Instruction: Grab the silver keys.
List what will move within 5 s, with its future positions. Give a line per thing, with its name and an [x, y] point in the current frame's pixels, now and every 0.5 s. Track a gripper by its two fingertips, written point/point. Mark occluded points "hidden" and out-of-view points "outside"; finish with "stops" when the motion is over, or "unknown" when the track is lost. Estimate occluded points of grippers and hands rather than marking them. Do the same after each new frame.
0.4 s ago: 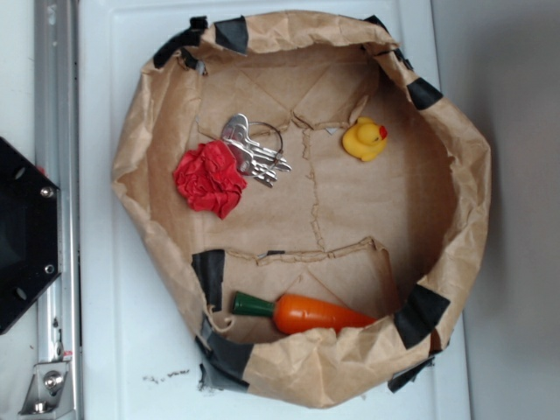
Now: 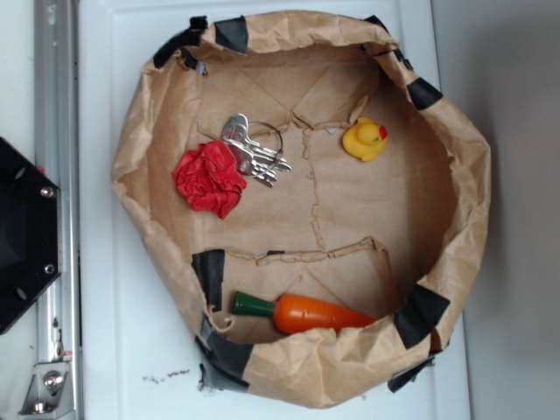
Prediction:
robot's right gripper: outside [218, 182]/[240, 297] [275, 144]/[289, 237] [279, 142]/[290, 231] [300, 144]/[310, 223] [291, 139]/[297, 215] [290, 128]/[297, 204] [283, 126]/[292, 200] [284, 140]/[293, 200] [291, 155]/[297, 186] [274, 159]/[277, 178]

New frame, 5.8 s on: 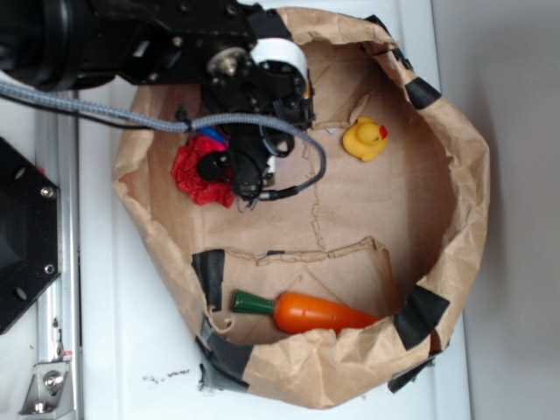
red crumpled paper: [207, 171] [206, 170] [205, 169] [205, 170] [204, 169] [204, 170] [203, 170] [202, 168] [204, 177] [213, 180] [222, 183]
robot's right gripper: [266, 146]/[267, 173] [260, 134]/[255, 191] [267, 123]/[262, 191] [259, 127]/[254, 194] [258, 120]/[254, 187] [259, 130]/[257, 178] [256, 143]/[255, 177] [257, 149]/[256, 172] [256, 153]/[256, 172] [314, 179]/[318, 201] [296, 211]/[297, 235]

